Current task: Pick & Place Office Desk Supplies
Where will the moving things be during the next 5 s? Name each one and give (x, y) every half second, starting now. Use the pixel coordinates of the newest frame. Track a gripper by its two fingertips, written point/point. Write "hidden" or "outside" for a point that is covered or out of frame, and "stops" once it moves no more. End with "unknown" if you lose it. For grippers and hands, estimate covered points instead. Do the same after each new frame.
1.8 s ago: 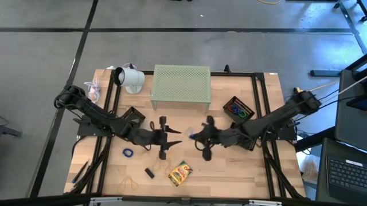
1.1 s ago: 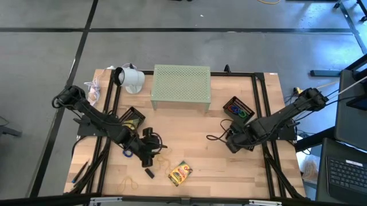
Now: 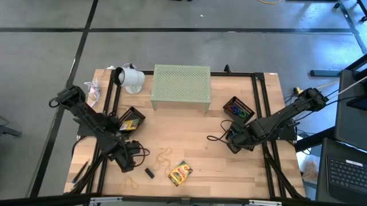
blue tape roll: hidden hidden hidden hidden (167, 161) (175, 164) (179, 160) (182, 156) (186, 149) (200, 128) hidden
robot's left gripper: (131, 152)/(132, 158) (128, 151)/(129, 157) (129, 154)/(129, 155) (148, 155)/(148, 156) (167, 165)/(167, 166) (174, 167)/(174, 168) (179, 160)/(178, 161) (180, 158)/(180, 158) (181, 155)/(179, 161) (175, 146)/(173, 156) (158, 149)/(157, 157)
robot's right gripper: (237, 142)/(244, 137) (237, 142)/(243, 137) (237, 142)/(243, 137) (224, 149)/(229, 143) (198, 149)/(197, 139) (186, 160)/(184, 150) (183, 162)/(180, 152) (183, 161)/(180, 154) (180, 151)/(180, 149) (206, 123)/(207, 123) (233, 111)/(234, 111)

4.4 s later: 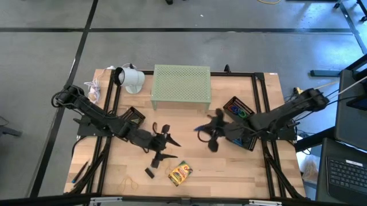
blue tape roll: (200, 128) hidden hidden hidden hidden hidden hidden hidden (233, 110) stops
black eraser: (150, 173) (150, 173) (150, 173) (150, 173) (150, 173) hidden hidden hidden hidden (178, 152) (179, 151)
robot's left gripper: (180, 147)/(177, 157) (159, 147)/(159, 156) (154, 153)/(154, 162) (152, 157)/(151, 166) (148, 168)/(145, 176) (147, 172)/(145, 176) (147, 173)/(147, 173) (154, 160)/(154, 160) (169, 149)/(169, 149) (180, 150)/(180, 150) (184, 147)/(184, 148)
robot's right gripper: (199, 128)/(199, 128) (232, 111)/(233, 111) (235, 108)/(236, 108) (234, 108)/(238, 106) (232, 108)/(240, 104) (231, 108)/(239, 105) (231, 114)/(239, 110) (204, 124)/(209, 117) (187, 151)/(186, 141) (181, 156)/(179, 145) (181, 156)/(179, 148)

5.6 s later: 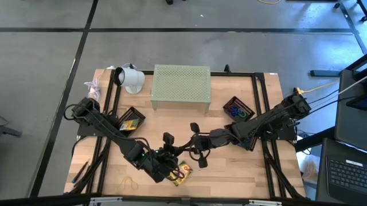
tan rubber band: (127, 184) (127, 184) (127, 184) (127, 184) (127, 184) hidden hidden hidden hidden (169, 149) (176, 144)
robot's left gripper: (183, 147)/(183, 149) (184, 134)/(185, 140) (172, 138)/(172, 144) (141, 156)/(142, 163) (130, 172)/(128, 180) (132, 177)/(128, 184) (133, 177)/(131, 180) (136, 175)/(136, 176) (155, 156)/(155, 156) (169, 147)/(169, 147) (176, 143)/(176, 143)
robot's right gripper: (180, 150)/(180, 150) (197, 138)/(197, 138) (233, 133)/(233, 133) (240, 135)/(242, 134) (237, 137)/(243, 132) (236, 138)/(243, 133) (236, 138)/(242, 133) (236, 138)/(242, 133) (212, 132)/(218, 125) (186, 142)/(187, 132) (175, 152)/(174, 141)

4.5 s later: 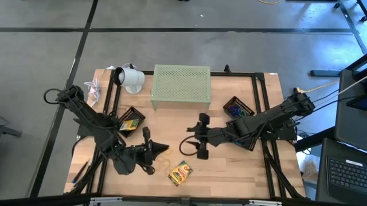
tan rubber band: (169, 149) (176, 144) (179, 143) (183, 142) (187, 141) hidden hidden hidden hidden hidden hidden
robot's left gripper: (169, 147)/(169, 147) (176, 143)/(176, 143) (181, 139)/(181, 139) (180, 139)/(180, 140) (175, 138)/(175, 146) (164, 144)/(164, 152) (162, 144)/(162, 152) (162, 144)/(162, 152) (161, 148)/(160, 157) (159, 151)/(159, 159) (159, 152)/(158, 160)
robot's right gripper: (186, 142)/(187, 132) (175, 152)/(174, 141) (174, 152)/(173, 142) (173, 147)/(173, 146) (187, 140)/(187, 140) (222, 130)/(222, 130) (237, 133)/(238, 132) (244, 139)/(248, 135) (239, 142)/(246, 136) (238, 139)/(246, 132) (233, 145)/(238, 136)

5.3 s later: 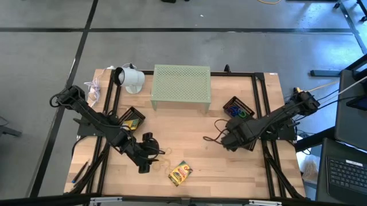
tan rubber band: (165, 165) (165, 165) (165, 165) hidden hidden (167, 161) (170, 155) (175, 147) (180, 142) (185, 137) (184, 137)
robot's left gripper: (159, 152)/(158, 160) (158, 156)/(157, 164) (162, 161)/(159, 169) (168, 159)/(166, 166) (166, 161)/(166, 161) (168, 161)/(168, 161) (168, 151)/(168, 151) (177, 143)/(177, 143) (182, 133)/(182, 133) (183, 130)/(183, 130) (182, 129)/(181, 134)
robot's right gripper: (236, 137)/(243, 129) (235, 135)/(243, 128) (233, 136)/(241, 129) (231, 135)/(239, 129) (229, 136)/(236, 129) (226, 136)/(233, 129) (194, 147)/(196, 136) (184, 151)/(183, 140) (180, 149)/(179, 137) (179, 143)/(178, 140) (179, 140)/(179, 140)

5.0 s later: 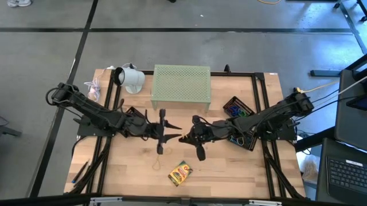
tan rubber band: (184, 137) hidden hidden hidden hidden (243, 142) stops
tan rubber band: (161, 158) (161, 158) (161, 158) (161, 158) (161, 158) (161, 158) (161, 158) (161, 158) (162, 160) (166, 162) (171, 160)
robot's left gripper: (182, 129)/(181, 134) (174, 127)/(175, 136) (168, 133)/(169, 141) (167, 137)/(167, 145) (161, 144)/(161, 151) (154, 161)/(151, 168) (157, 168)/(154, 175) (156, 170)/(155, 171) (158, 168)/(158, 168) (166, 159)/(166, 159) (174, 153)/(174, 154)
robot's right gripper: (179, 140)/(179, 140) (204, 130)/(204, 130) (241, 135)/(241, 135) (242, 136)/(245, 133) (243, 136)/(250, 131) (239, 134)/(246, 130) (238, 135)/(245, 130) (235, 133)/(242, 129) (230, 135)/(236, 131) (201, 144)/(202, 136) (187, 150)/(185, 140)

